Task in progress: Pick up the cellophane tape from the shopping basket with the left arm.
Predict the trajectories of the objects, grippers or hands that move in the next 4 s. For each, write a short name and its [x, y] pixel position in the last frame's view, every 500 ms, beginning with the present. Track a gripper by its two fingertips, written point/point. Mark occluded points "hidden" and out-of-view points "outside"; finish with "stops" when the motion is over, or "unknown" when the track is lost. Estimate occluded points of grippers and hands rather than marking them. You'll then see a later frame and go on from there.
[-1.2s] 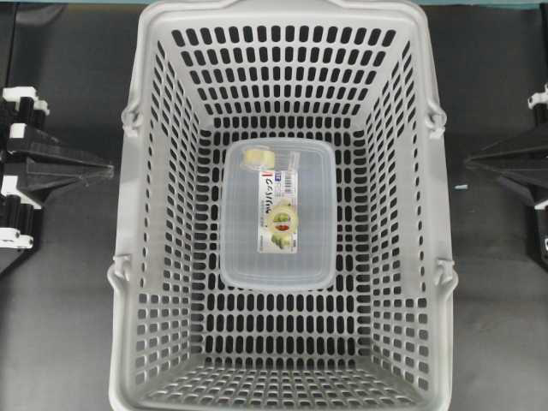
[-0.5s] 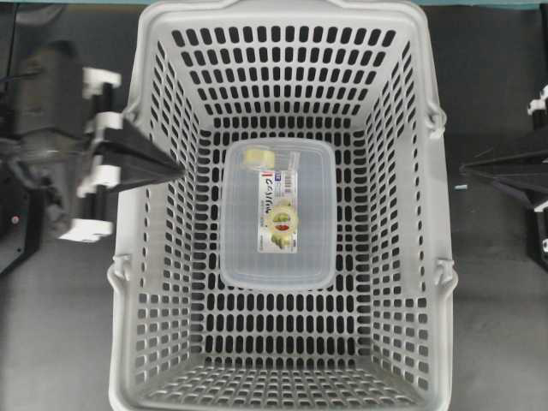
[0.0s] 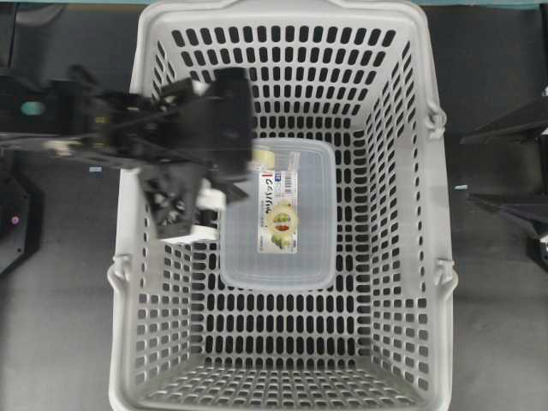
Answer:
yellowish cellophane tape roll: [282, 220] [282, 220] [282, 220] [282, 221] [284, 217] [280, 198] stops
robot's left gripper: [246, 165]/[245, 200] [278, 172]/[276, 233] [282, 186]/[277, 245] [284, 196]/[279, 251] [291, 201]/[287, 238] [277, 175]/[274, 218] stops

